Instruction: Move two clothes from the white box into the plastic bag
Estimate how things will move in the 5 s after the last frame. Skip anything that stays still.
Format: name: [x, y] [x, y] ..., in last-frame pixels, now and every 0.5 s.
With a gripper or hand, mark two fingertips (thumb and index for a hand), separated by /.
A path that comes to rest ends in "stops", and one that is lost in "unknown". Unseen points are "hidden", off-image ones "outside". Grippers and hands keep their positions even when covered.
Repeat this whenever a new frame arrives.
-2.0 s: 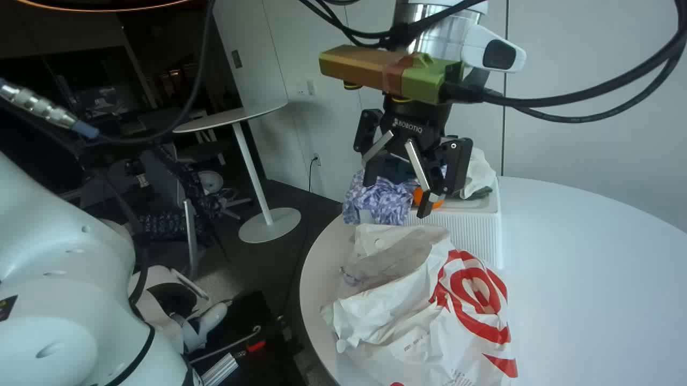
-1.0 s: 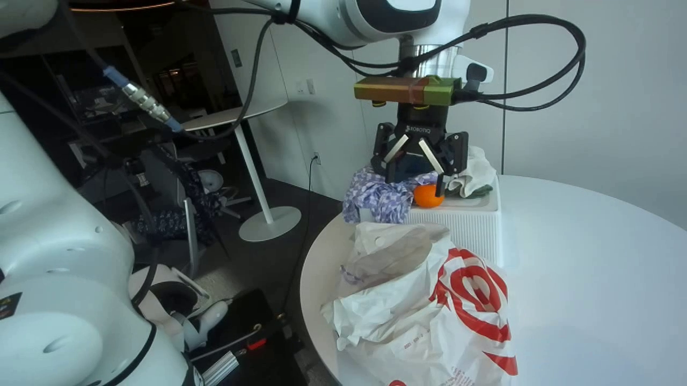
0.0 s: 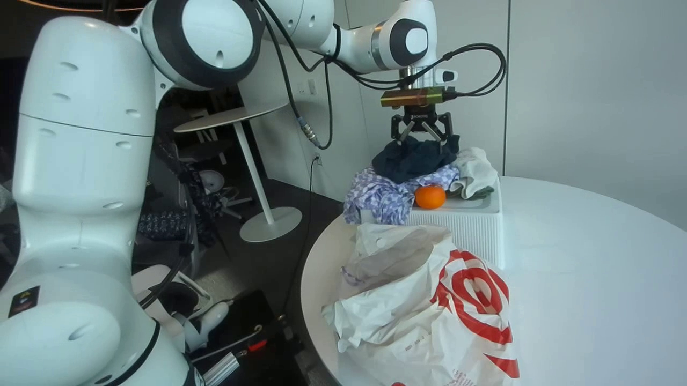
dark navy cloth: [414, 159] [414, 161] [414, 162] [400, 151] [384, 138] [369, 129] [361, 159] [371, 185] [375, 180] [392, 195] [395, 228]
operator's hand: outside [35, 153]/[46, 161] [16, 136]/[26, 147] outside outside outside outside outside outside outside outside
gripper: [440, 155]/[408, 155] [435, 169]/[408, 170] [422, 173]/[412, 173] [409, 134]/[406, 134] [386, 97]/[381, 98] [358, 81]/[354, 82] [346, 114]/[341, 114] [354, 139]/[350, 138] [353, 127]/[349, 126] [374, 150]/[370, 149] [386, 181]/[382, 180]

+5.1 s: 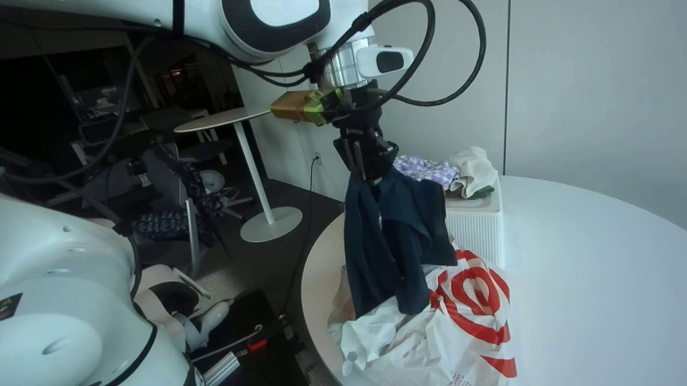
dark navy cloth: [394, 238] [374, 269] [392, 277] [437, 236] [464, 220] [466, 240] [467, 260] [469, 282] [467, 291] stops
white and red plastic bag: [423, 315] [421, 314] [426, 316] [452, 314] [468, 314] [470, 315] [471, 317] stops
gripper: [377, 197]/[373, 196] [354, 238]/[350, 237] [375, 250]/[371, 249] [421, 184]/[416, 184] [461, 185]/[455, 185] [449, 194]/[443, 193] [461, 225]/[456, 224] [477, 271]/[472, 269] [483, 295]/[477, 292] [476, 273]/[445, 256] [457, 224]/[414, 206]

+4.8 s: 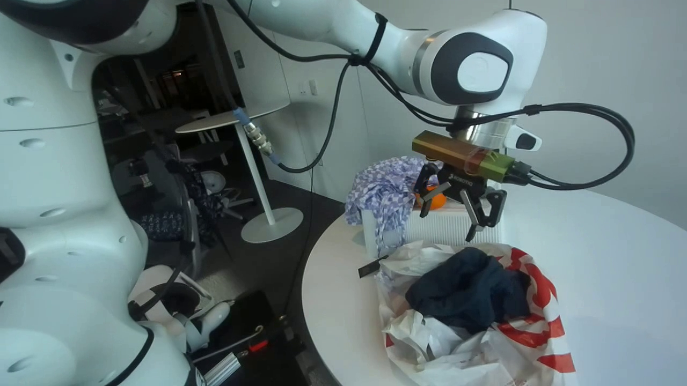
purple checkered cloth: [393, 193] [393, 193] [393, 193] [393, 193] [393, 193] [393, 193] [393, 193] [393, 194] [394, 191] [397, 166] [396, 134]
gripper: [468, 242]/[426, 221] [441, 208]/[399, 195] [435, 200]/[394, 192] [423, 188]/[385, 187] [422, 184]/[387, 189] [414, 183]/[383, 190] [410, 180]/[382, 188] [405, 195]/[391, 199] [401, 187]/[398, 188] [405, 137]/[401, 138] [393, 92]/[389, 95]

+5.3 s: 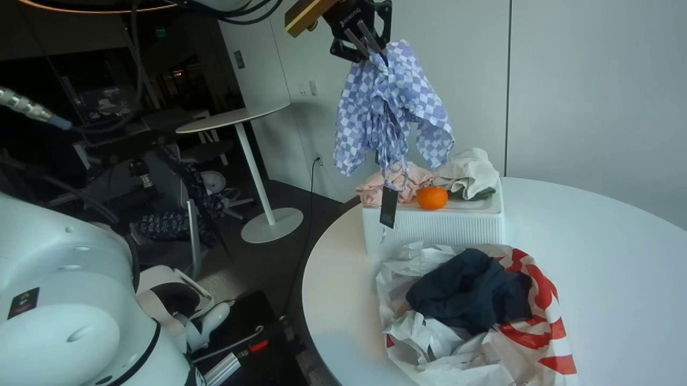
purple checkered cloth: [391, 109] [419, 166] [448, 222] [470, 264] [478, 279] [486, 294] [481, 295] [472, 268] [472, 270] [477, 290] [479, 308]
gripper: [389, 66]/[385, 68] [434, 76]/[428, 79] [467, 158]/[461, 159] [469, 227]/[463, 228] [480, 258]/[473, 257] [500, 257]/[493, 256] [481, 248]/[475, 248] [470, 220]/[465, 221] [473, 220]/[467, 220] [481, 263]/[475, 262] [474, 301]/[469, 300]

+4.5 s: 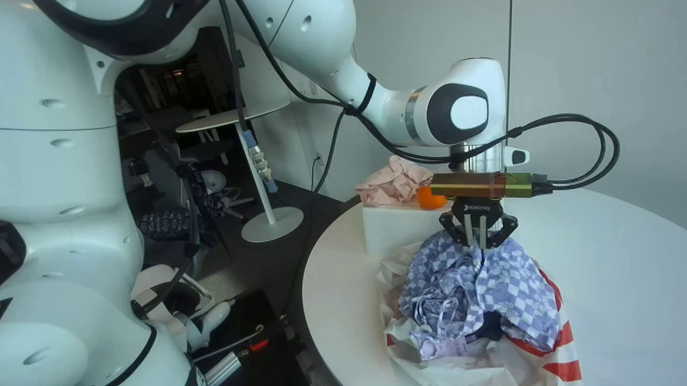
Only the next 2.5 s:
purple checkered cloth: [478, 292] [479, 309] [480, 318] [479, 310] stops
gripper: [480, 266]/[474, 265] [474, 304]/[469, 303] [480, 321]/[471, 317] [467, 295]/[433, 278] [454, 230]/[411, 217] [450, 183]/[408, 185]

